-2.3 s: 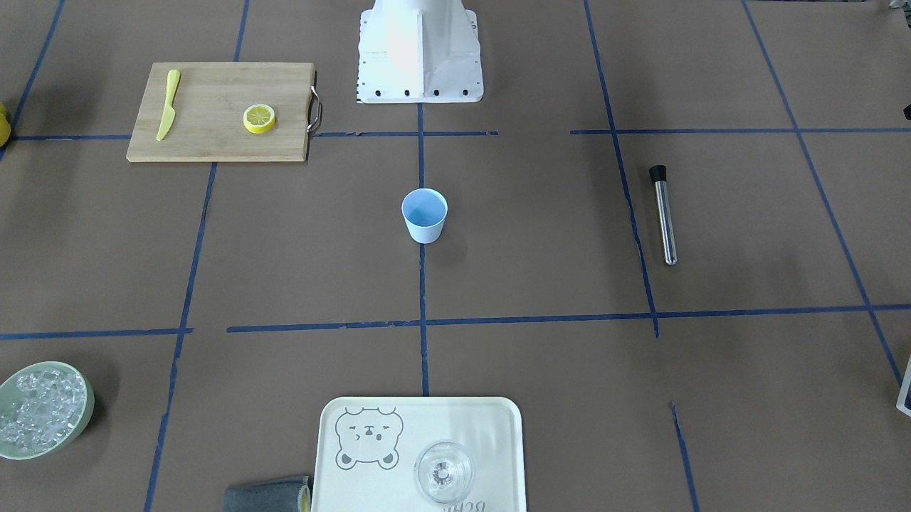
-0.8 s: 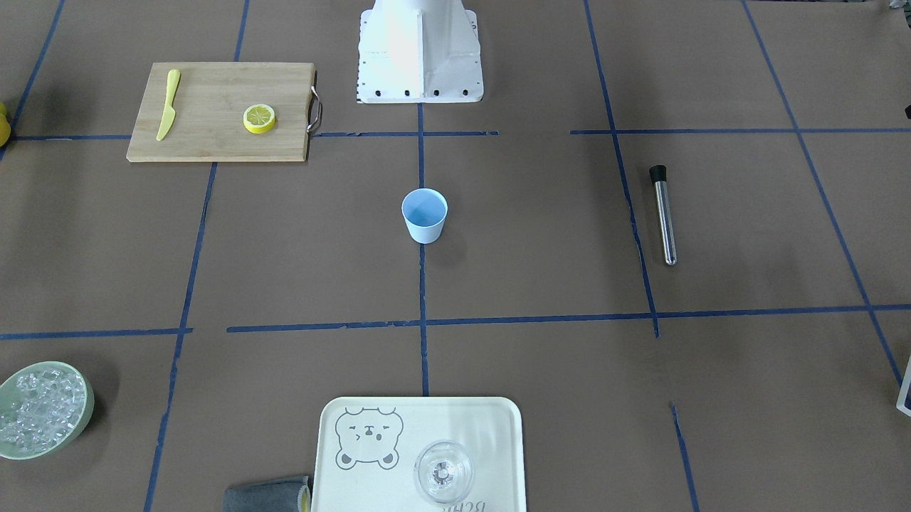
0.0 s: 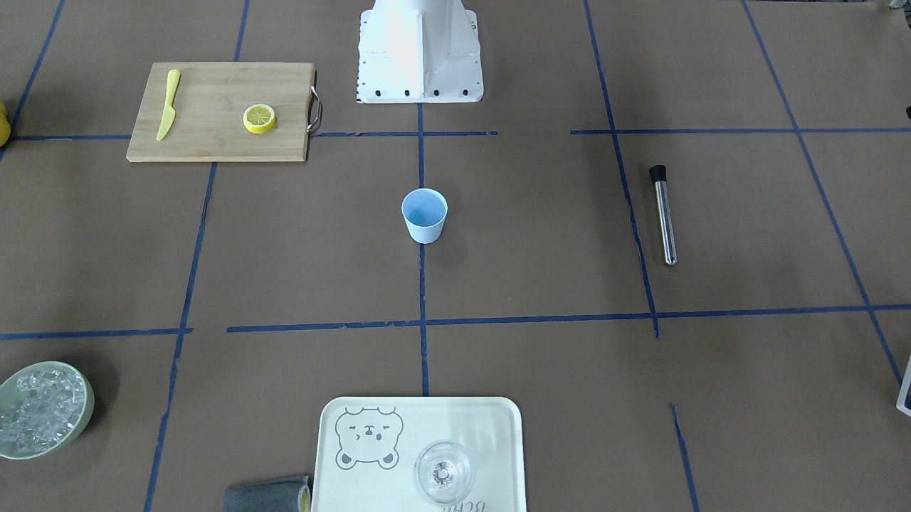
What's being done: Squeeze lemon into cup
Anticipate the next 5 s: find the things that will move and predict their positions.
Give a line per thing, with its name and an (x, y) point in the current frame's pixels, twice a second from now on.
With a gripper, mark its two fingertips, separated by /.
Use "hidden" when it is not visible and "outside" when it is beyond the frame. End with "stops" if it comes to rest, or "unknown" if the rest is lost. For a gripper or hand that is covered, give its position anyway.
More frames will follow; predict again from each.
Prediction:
robot's right gripper: outside (131, 148)/(69, 161) (234, 124)/(181, 130) (280, 101)/(232, 106) (285, 101)/(240, 105) (273, 107)/(228, 111) (277, 106)/(233, 110) (281, 107)/(237, 111) (286, 112)/(243, 117) (282, 118)/(241, 123) (277, 122)/(241, 126)

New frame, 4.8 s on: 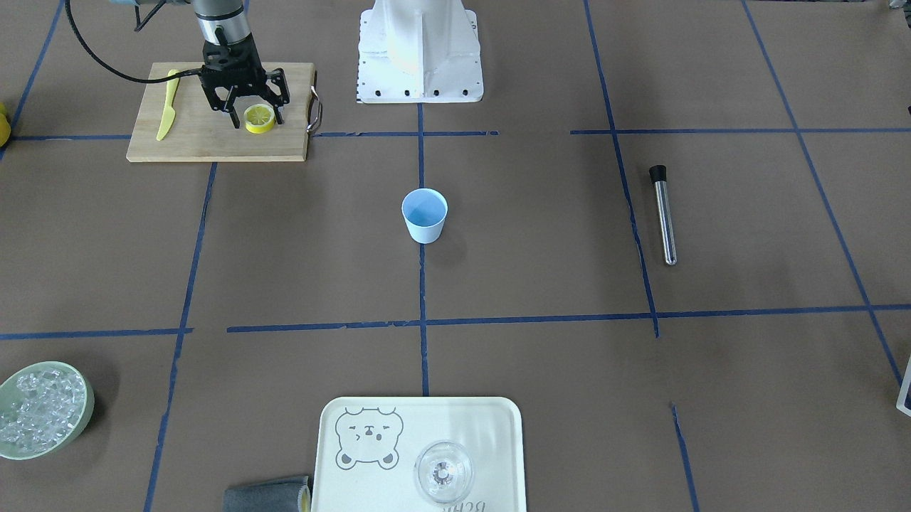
lemon slice: (259, 115) (257, 115) (257, 113) (259, 109) (264, 99) (283, 146) (298, 193) (299, 202) stops
lemon slice: (259, 118) (258, 118) (258, 116) (260, 112) (265, 102) (286, 125) (304, 147) stops
lemon slice: (259, 119) (258, 119) (258, 118) (260, 115) (265, 105) (287, 106) (321, 117) (354, 138) (377, 157) (400, 176) (393, 201)
lemon slice: (259, 122) (259, 122) (260, 121) (261, 118) (266, 108) (290, 108) (323, 118) (357, 139) (381, 159) (404, 178) (414, 199)
robot's right gripper: (280, 121)/(241, 125) (276, 123)/(241, 126) (275, 123)/(244, 126) (279, 118)/(249, 122) (285, 106)/(254, 111) (302, 109)/(272, 113) (339, 130)/(323, 131) (375, 159)/(357, 159) (414, 190)/(398, 189) (420, 198)/(401, 197) (442, 190)/(389, 188)

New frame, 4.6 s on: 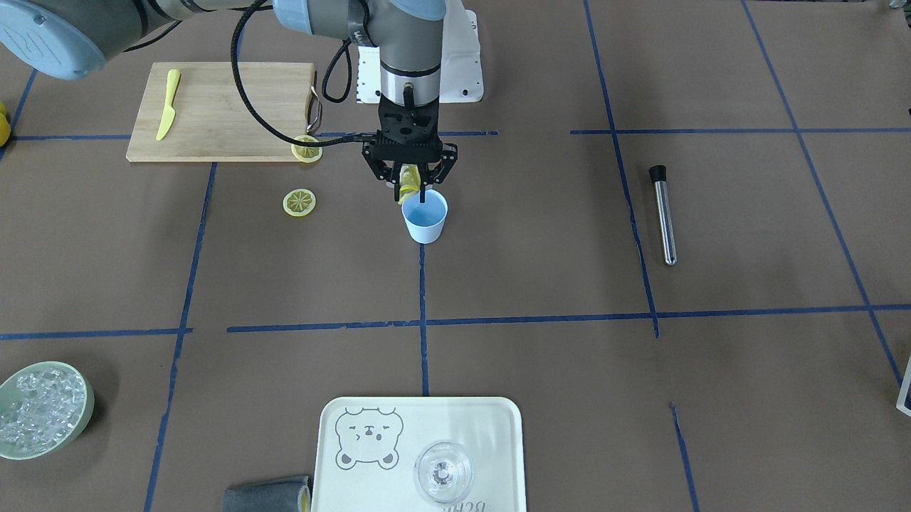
lemon slice: (407, 182) (388, 209) (374, 228) stops
lemon slice: (411, 183) (416, 205) (419, 221) stops
robot's left gripper: outside outside outside outside outside outside outside (888, 239)/(822, 211) (784, 236)/(731, 217) (725, 250)/(679, 243) (699, 255)/(657, 249)
robot's right gripper: (427, 197)/(397, 196) (444, 189)/(390, 187) (437, 188)/(382, 190) (370, 195)/(311, 204) (205, 226)/(137, 240) (26, 213)/outside outside outside outside stops

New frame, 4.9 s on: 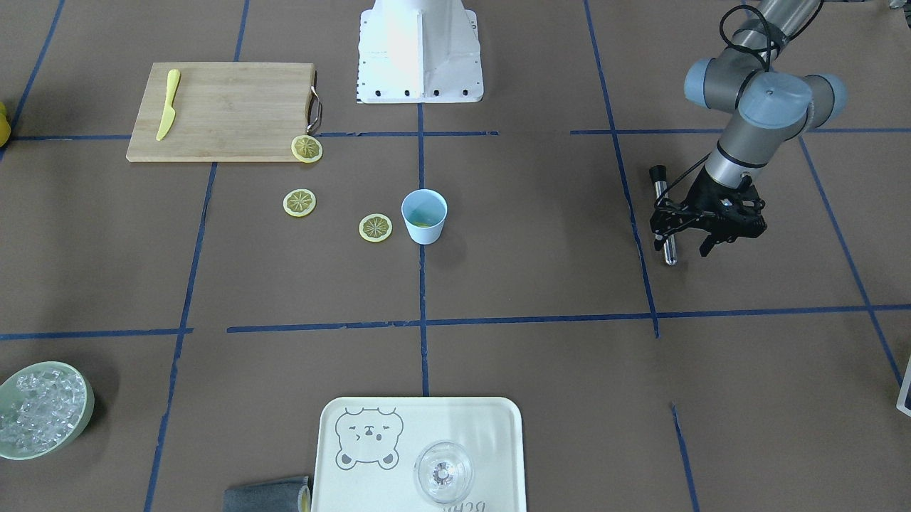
steel muddler with black tip: (663, 215) (663, 215) (663, 214) (661, 213) (659, 212) (615, 208) (557, 203) (503, 197) (456, 189) (409, 181) (410, 189)
robot's left gripper: (701, 255)/(659, 249) (691, 257)/(655, 252) (682, 257)/(647, 251) (669, 257)/(654, 254) (664, 255)/(649, 252) (626, 263)/(610, 256) (571, 240)/(554, 229) (484, 200)/(470, 186) (428, 174)/(417, 159) (395, 172)/(383, 157) (399, 197)/(388, 184)

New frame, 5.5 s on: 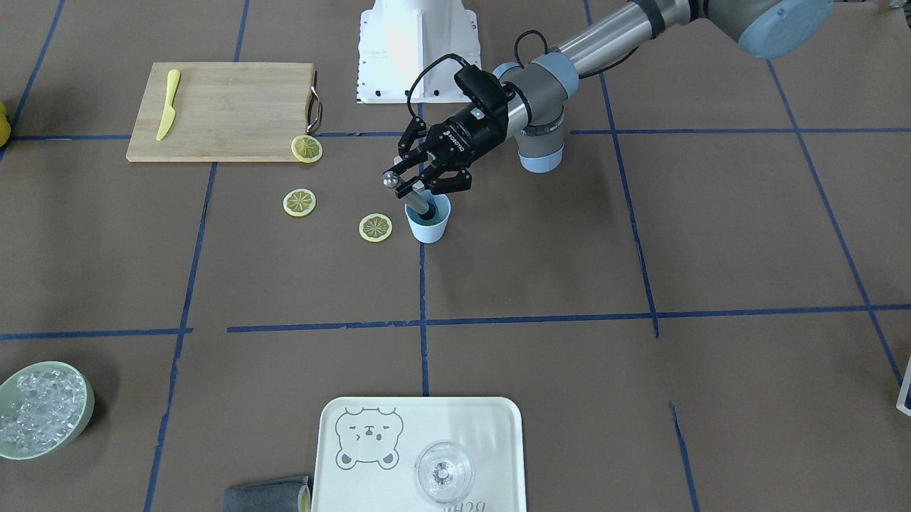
steel muddler with black tip: (411, 198) (461, 208) (511, 219) (560, 229) (607, 230) (653, 230) (698, 229) (688, 227) (680, 226) stops
robot's left gripper: (394, 195)/(383, 182) (380, 178)/(368, 163) (400, 195)/(386, 182) (526, 262)/(511, 251) (664, 277)/(647, 270) (719, 271)/(702, 269) (728, 272)/(712, 272) (700, 267)/(685, 268) (706, 264)/(674, 266) (727, 256)/(673, 251) (862, 245)/(799, 228)

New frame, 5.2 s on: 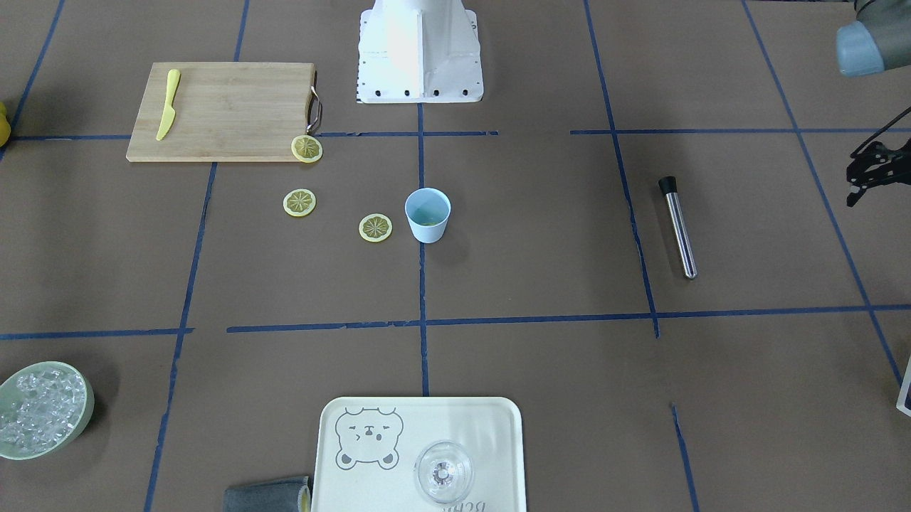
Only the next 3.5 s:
robot's left gripper: outside/(849, 206) outside/(900, 161) outside outside outside outside outside outside

